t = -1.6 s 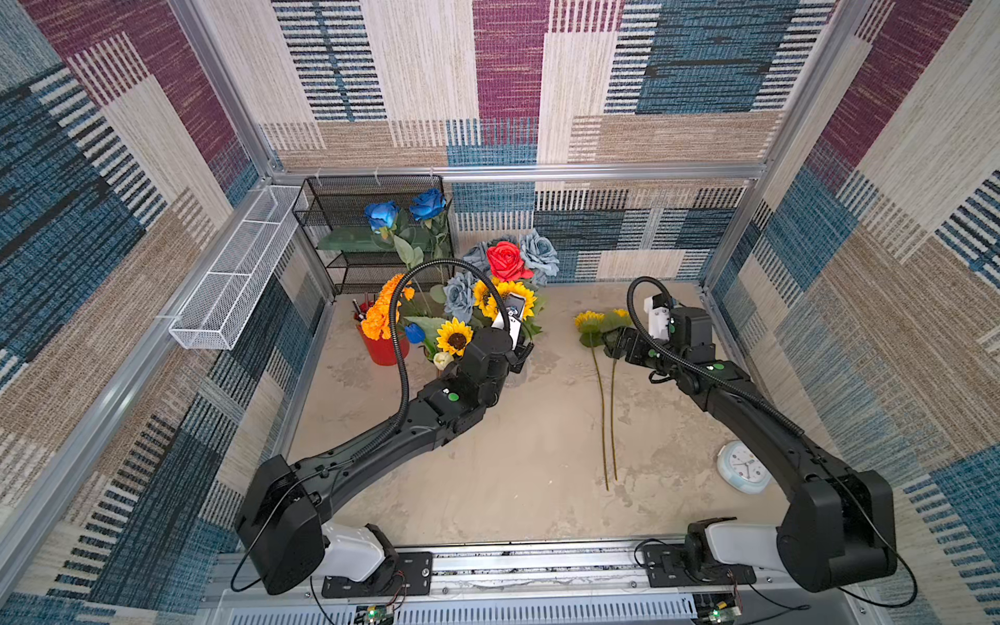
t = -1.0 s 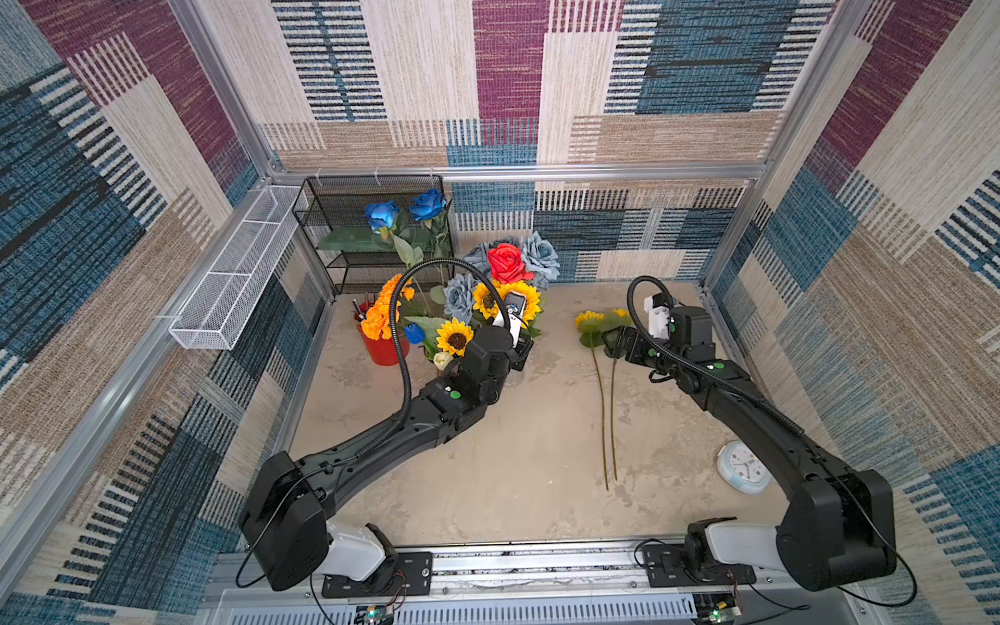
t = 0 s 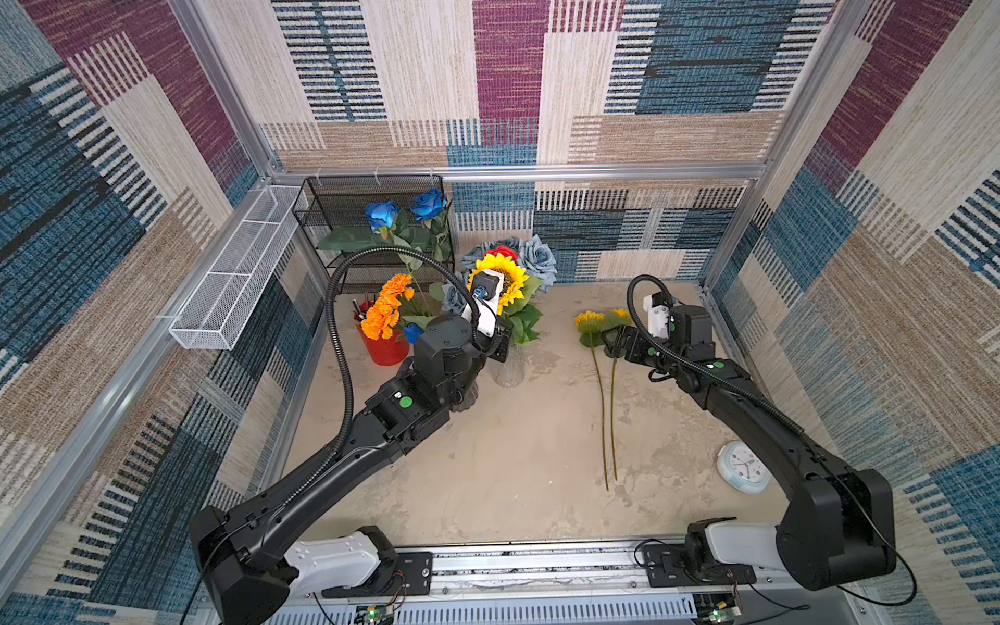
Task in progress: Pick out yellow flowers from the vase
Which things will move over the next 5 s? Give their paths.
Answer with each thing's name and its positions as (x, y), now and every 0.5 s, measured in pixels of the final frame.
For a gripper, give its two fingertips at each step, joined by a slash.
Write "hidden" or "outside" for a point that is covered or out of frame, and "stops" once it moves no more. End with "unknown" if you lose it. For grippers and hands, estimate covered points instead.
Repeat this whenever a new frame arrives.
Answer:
large yellow sunflower: (502, 302) (482, 281) (463, 260) (475, 270) (494, 288) (511, 303) (521, 306) (526, 309) (545, 299) (593, 288) (609, 307)
robot's left gripper: (500, 298)/(501, 299) (494, 278)/(495, 278) (467, 261)/(470, 262) (487, 287)/(488, 287) (506, 310)/(507, 310) (514, 320)/(515, 320) (524, 322)/(524, 322) (524, 317)/(537, 329) (502, 306)/(537, 336) (476, 301)/(518, 326) (452, 300)/(499, 314)
robot's right gripper: (602, 334)/(631, 342) (598, 335)/(628, 341) (596, 326)/(625, 328) (561, 357)/(582, 321) (532, 372)/(546, 322) (517, 363)/(525, 325) (511, 354)/(514, 336) (511, 347)/(511, 345) (525, 335)/(526, 333) (591, 300)/(592, 299) (597, 319)/(599, 320)

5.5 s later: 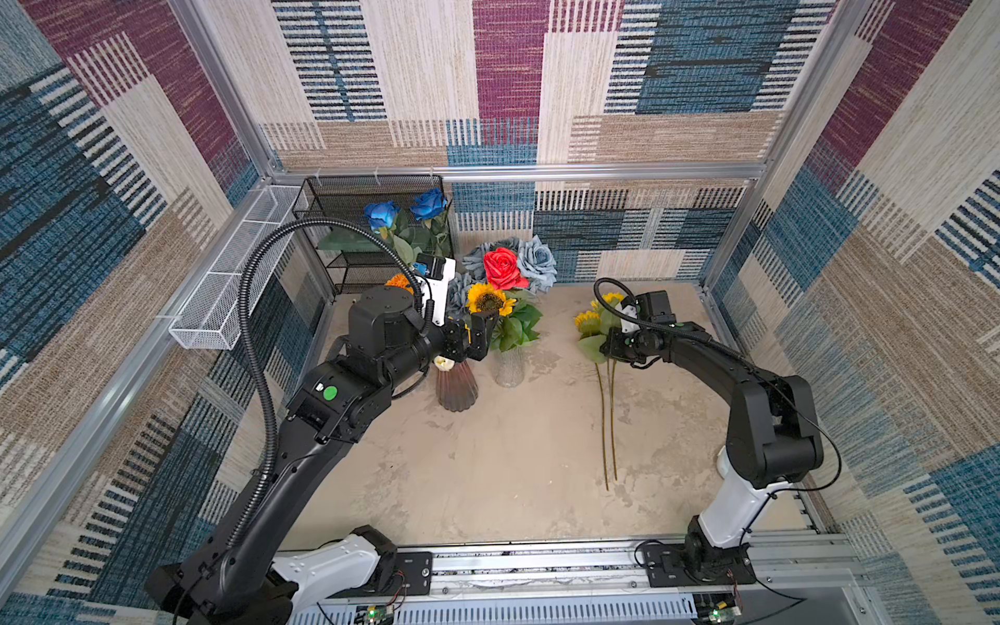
large yellow sunflower: (605, 336) (599, 352) stops
cream-white flower: (444, 361) (444, 361) (444, 361) (444, 361) (444, 361) hidden hidden (459, 361) (455, 355) (457, 348) (458, 344)
robot's left gripper: (450, 301)/(497, 314) (457, 300)/(502, 313) (449, 297)/(496, 308) (444, 298)/(491, 308) (443, 311)/(490, 321) (450, 328)/(489, 333) (480, 341)/(514, 339) (473, 325)/(509, 321) (483, 340)/(509, 336) (492, 325)/(518, 325) (495, 317)/(517, 319)
robot's right gripper: (600, 349)/(602, 350) (599, 361)/(608, 363) (587, 355)/(618, 361) (592, 341)/(625, 346) (603, 326)/(637, 332) (601, 328)/(634, 334) (599, 329)/(632, 334) (598, 331)/(629, 337) stops

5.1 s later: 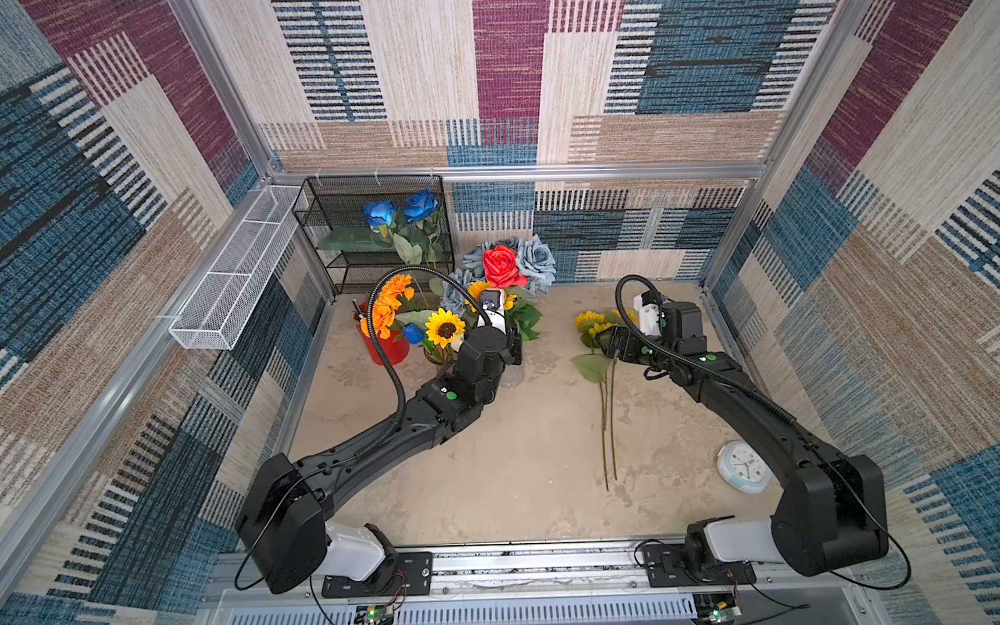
dark-centred yellow sunflower: (491, 314) (491, 311) (490, 314) (490, 312) (491, 311) (490, 311) (480, 306) (473, 297) (471, 287) (467, 269) (476, 267)
robot's left gripper: (495, 315)/(513, 317) (494, 310)/(495, 310) (497, 327)/(509, 329) (492, 317)/(503, 318) (493, 311)/(500, 311) (494, 309)/(496, 309) (489, 303)/(490, 303) (480, 293)/(482, 293) (478, 282)/(480, 283) (474, 263)/(475, 263) (478, 253)/(479, 253)
robot's right gripper: (596, 337)/(627, 342) (597, 337)/(627, 342) (596, 337)/(626, 342) (593, 338)/(622, 344) (593, 336)/(622, 341) (593, 333)/(622, 338) (593, 333)/(622, 339) (593, 333)/(622, 337) (592, 332)/(622, 337) (593, 331)/(622, 336) (595, 319)/(624, 318)

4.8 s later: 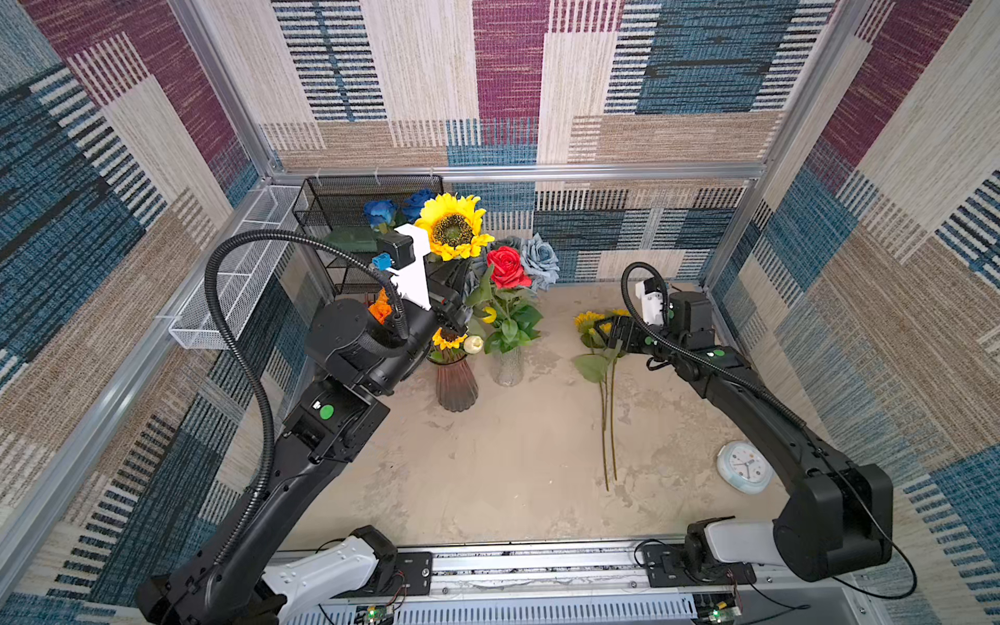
dark-centred yellow sunflower: (461, 256) (500, 282) (523, 292) (530, 294) (546, 291) (578, 275) (611, 259) (619, 292) (600, 331) (572, 348) (550, 361)
robot's left gripper: (470, 253)/(471, 253) (503, 283)/(504, 284) (526, 296)/(527, 296) (534, 298)/(535, 299) (538, 298)/(539, 298) (530, 290)/(548, 306) (514, 291)/(547, 321) (436, 294)/(482, 301) (419, 303)/(463, 302) (418, 299)/(462, 298) (412, 308)/(457, 306)
robot's right gripper: (595, 324)/(624, 328) (582, 326)/(603, 304) (553, 377)/(553, 331) (533, 362)/(534, 333) (528, 354)/(528, 351) (536, 351)/(536, 348) (581, 310)/(582, 309) (603, 324)/(604, 324) (594, 359)/(595, 360) (585, 374)/(597, 376) (584, 361)/(599, 364)

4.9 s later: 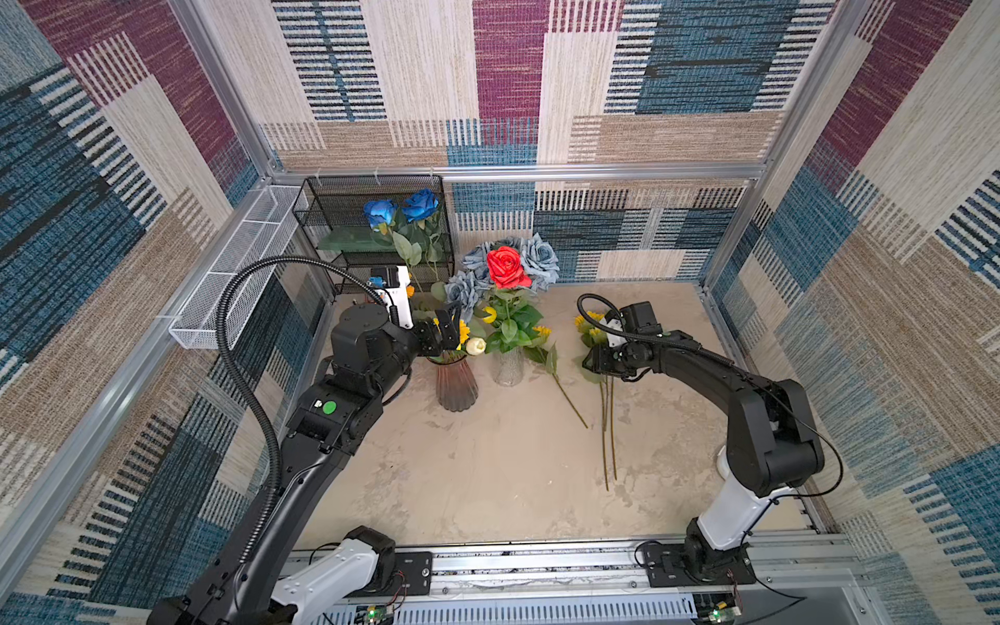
small yellow sunflower: (450, 339) (450, 339) (450, 339) (450, 339) (452, 339) (447, 333) (443, 328) (438, 322) (434, 313) (436, 315) (441, 325)
robot's left gripper: (414, 306)/(459, 305) (409, 322)/(452, 320) (423, 367)/(464, 368) (424, 363)/(464, 363) (433, 351)/(473, 355) (420, 336)/(462, 336) (431, 332)/(455, 333) (426, 324)/(448, 324) (424, 314)/(445, 314) (428, 313)/(449, 314) (423, 314)/(458, 316)
robot's right gripper: (583, 364)/(599, 367) (580, 355)/(595, 358) (576, 355)/(592, 358) (571, 357)/(586, 359) (568, 358)/(583, 360) stops

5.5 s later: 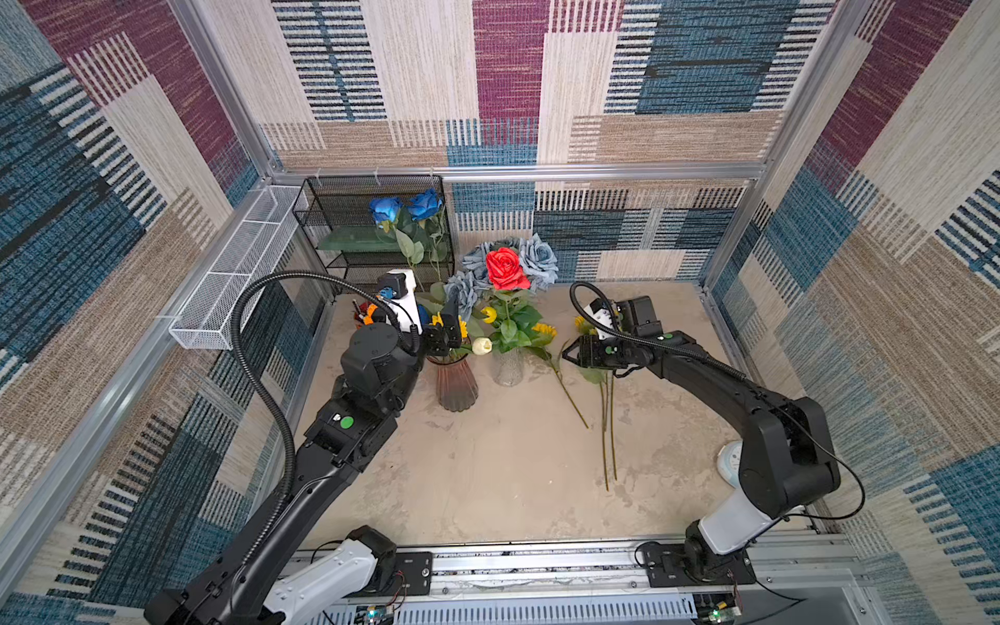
small yellow sunflower: (447, 334) (449, 336) (451, 337) (448, 333) (442, 324) (432, 310) (435, 292) (451, 284) (465, 288) (478, 290) (488, 292)
cream-white flower: (481, 345) (483, 344) (484, 343) (476, 342) (462, 341) (454, 318) (463, 316) (478, 320) (483, 328) (488, 334) (492, 339)
robot's left gripper: (411, 296)/(456, 298) (426, 343)/(458, 345) (438, 345)/(466, 346) (445, 329)/(464, 330) (439, 321)/(452, 322) (432, 302)/(446, 303) (427, 279)/(443, 282) (461, 280)/(475, 283) (477, 279)/(489, 282) (493, 289)/(503, 291) (502, 288)/(511, 291)
robot's right gripper: (563, 355)/(578, 356) (562, 355)/(577, 357) (561, 356)/(576, 358) (562, 355)/(576, 357) (561, 355)/(576, 357) (562, 353)/(577, 355) (573, 333)/(595, 335) (541, 361)/(553, 322) (501, 379)/(513, 332) (489, 352)/(504, 309) (488, 334)/(491, 323)

